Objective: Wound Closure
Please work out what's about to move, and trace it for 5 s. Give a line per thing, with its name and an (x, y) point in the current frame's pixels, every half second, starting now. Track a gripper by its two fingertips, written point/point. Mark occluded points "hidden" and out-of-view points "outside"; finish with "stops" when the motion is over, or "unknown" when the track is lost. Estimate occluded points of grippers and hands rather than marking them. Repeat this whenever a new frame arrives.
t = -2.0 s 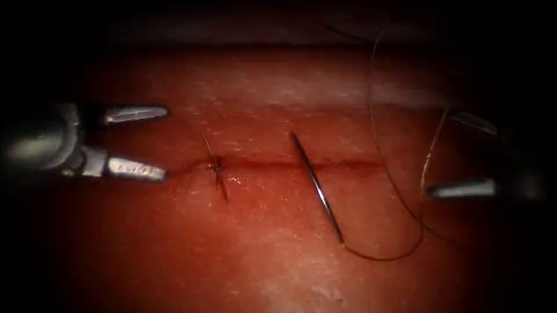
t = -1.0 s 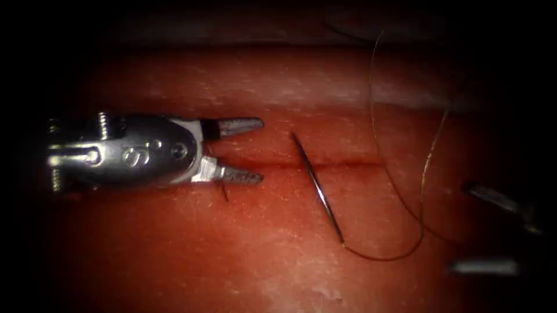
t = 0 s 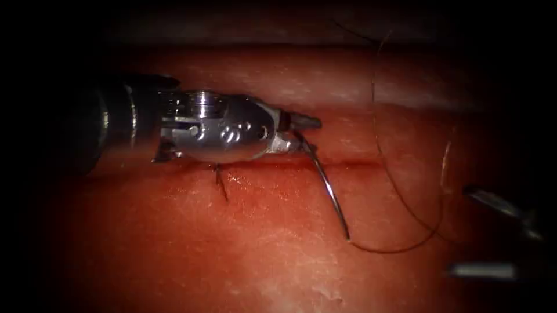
curved suture needle: (326, 183) (322, 148) (305, 135) (278, 137) (261, 139) (276, 135) (277, 126) (259, 135) (242, 144) (242, 151) (247, 173)
thin brown suture thread: (407, 161) (409, 124) (396, 96) (374, 74) (358, 58) (363, 63) (369, 52) (364, 52) (359, 52) (361, 52) (368, 63)
left gripper: (321, 124)/(314, 149) (295, 128)/(294, 146) (277, 144)/(279, 157) (265, 168)/(267, 178) (259, 170)/(264, 184) (268, 105)/(283, 149) (246, 116)/(265, 162) (240, 133)/(251, 162) (233, 151)/(238, 161) (241, 164)/(243, 171) (248, 188)/(251, 195)
right gripper: (464, 190)/(448, 270) (461, 184)/(443, 265) (416, 154)/(399, 221) (342, 107)/(328, 151) (286, 70)/(275, 96) (301, 71)/(288, 93) (306, 59)/(282, 83) (299, 45)/(257, 98) (292, 31)/(232, 113) (298, 53)/(257, 152) (273, 85)/(246, 180)

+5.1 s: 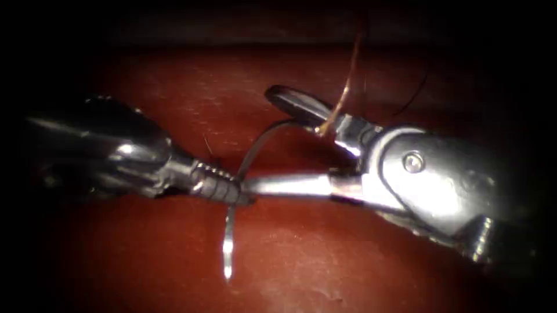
curved suture needle: (248, 178) (247, 188) (279, 181) (349, 146) (379, 98) (332, 77) (301, 91) (290, 103) (287, 110) (284, 117) (282, 129)
thin brown suture thread: (370, 65) (379, 65) (401, 70) (440, 67) (445, 52) (394, 34) (358, 29) (339, 35) (339, 39) (339, 44) (338, 51)
left gripper: (250, 193)/(252, 201) (253, 203)/(255, 211) (280, 176)/(288, 202) (287, 153)/(295, 201) (284, 167)/(289, 216) (294, 192)/(297, 223) (290, 192)/(293, 220) (285, 196)/(288, 221) (283, 195)/(285, 221) (280, 194)/(282, 221) (276, 194)/(279, 220)
right gripper: (266, 91)/(242, 185) (249, 102)/(235, 158) (277, 103)/(272, 136) (356, 82)/(350, 106) (386, 48)/(380, 68) (331, 32)/(326, 51) (296, 46)/(292, 67) (281, 62)/(277, 82) (276, 72)/(273, 91) (272, 82)/(269, 101) (267, 95)/(265, 114)

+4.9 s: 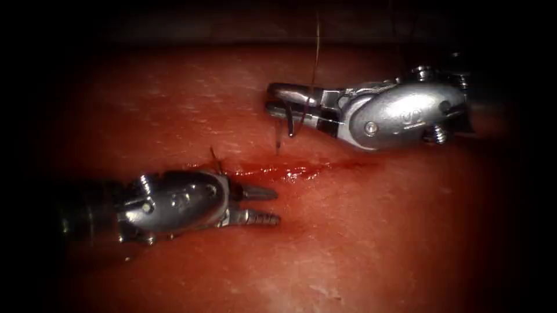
curved suture needle: (282, 123) (283, 152) (284, 179) (282, 194) (285, 182) (294, 149) (295, 142) (292, 124) (280, 123) (276, 129) (275, 126)
thin brown suture thread: (339, 48) (340, 65) (355, 82) (366, 89) (367, 86) (370, 74) (366, 70) (348, 52) (318, 48) (309, 39) (309, 33)
left gripper: (278, 194)/(280, 221) (272, 193)/(276, 218) (269, 192)/(272, 218) (269, 192)/(272, 218) (274, 196)/(277, 221) (289, 205)/(292, 231) (285, 201)/(288, 227) stops
right gripper: (268, 90)/(266, 109) (268, 121)/(266, 138) (271, 151)/(269, 168) (267, 167)/(265, 184) (272, 155)/(269, 173) (283, 116)/(280, 135) (283, 108)/(281, 127) (281, 88)/(279, 106) (269, 77)/(266, 94) (263, 74)/(260, 90) (262, 70)/(260, 84)

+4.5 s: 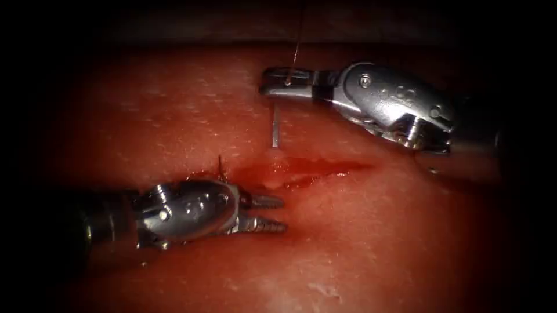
curved suture needle: (276, 129) (275, 126) (275, 123) (274, 120) (277, 136) (277, 161) (276, 190) (278, 178) (285, 180) (293, 191) (286, 183)
thin brown suture thread: (309, 39) (309, 33) (309, 28) (309, 22) (316, 24) (326, 30) (338, 43) (329, 38) (321, 36) (316, 40) (309, 42)
left gripper: (285, 203)/(287, 228) (285, 203)/(288, 228) (285, 204)/(288, 228) (285, 204)/(289, 229) (283, 206)/(288, 230) (278, 209)/(287, 230) (274, 210)/(285, 229) (284, 205)/(288, 229) (284, 205)/(286, 231) (286, 212)/(287, 240) (300, 232)/(294, 266)
right gripper: (263, 74)/(260, 90) (262, 70)/(260, 84) (261, 65)/(259, 79) (260, 61)/(259, 73) (260, 86)/(259, 99) (258, 116)/(257, 130) (254, 149)/(254, 166) (256, 121)/(258, 155) (260, 114)/(259, 128) (281, 132)/(280, 151) (313, 121)/(312, 163)

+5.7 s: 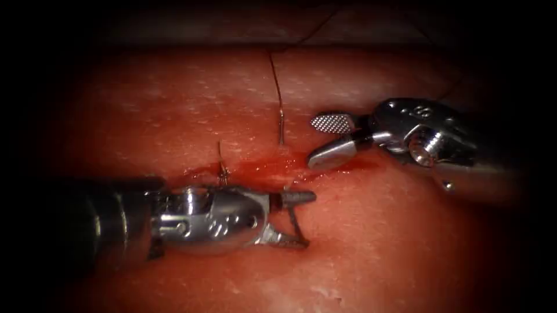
curved suture needle: (286, 183) (289, 188) (300, 219) (308, 227) (300, 174) (292, 122) (296, 136) (301, 150) (304, 161) (304, 163) (307, 169)
thin brown suture thread: (309, 42) (318, 48) (327, 95) (312, 143) (286, 119) (261, 96) (258, 100) (255, 105) (252, 109) (251, 110) (248, 113)
left gripper: (316, 197)/(308, 243) (313, 203)/(312, 229) (320, 229)/(323, 244) (328, 241)/(330, 256) (319, 206)/(319, 225) (310, 170)/(309, 195) (313, 183)/(311, 205) (315, 195)/(313, 215) (318, 205)/(315, 223) (316, 199)/(316, 233) (305, 196)/(308, 262)
right gripper: (310, 122)/(308, 163) (309, 123)/(306, 164) (312, 123)/(310, 165) (320, 125)/(317, 164) (331, 126)/(328, 160) (341, 127)/(338, 156) (324, 130)/(321, 151) (307, 133)/(305, 146) (291, 135)/(289, 142) (285, 134)/(284, 141) (288, 126)/(287, 136)

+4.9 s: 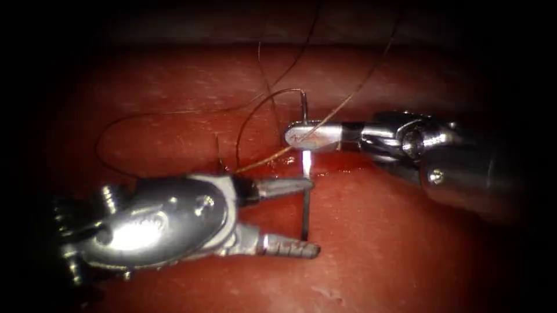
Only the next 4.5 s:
curved suture needle: (306, 169) (312, 170) (311, 153) (314, 141) (314, 139) (309, 134) (300, 139) (291, 143) (287, 155) (289, 156)
thin brown suture thread: (248, 113) (248, 113) (250, 110) (252, 109) (263, 116) (305, 144) (309, 146) (313, 148) (303, 157) (296, 163)
left gripper: (313, 183)/(319, 251) (271, 245)/(265, 307) (271, 199)/(270, 227) (274, 185)/(274, 193) (288, 177)/(287, 184) (284, 173)/(283, 179) (277, 179)/(276, 185) (270, 184)/(268, 190) (259, 179)/(257, 186) (237, 175)/(235, 184)
right gripper: (286, 130)/(285, 139) (295, 110)/(294, 126) (300, 89)/(299, 105) (305, 76)/(302, 91) (306, 76)/(303, 92) (300, 74)/(296, 91) (289, 84)/(285, 102) (278, 94)/(274, 113) (272, 114)/(269, 132) (274, 117)/(271, 135)

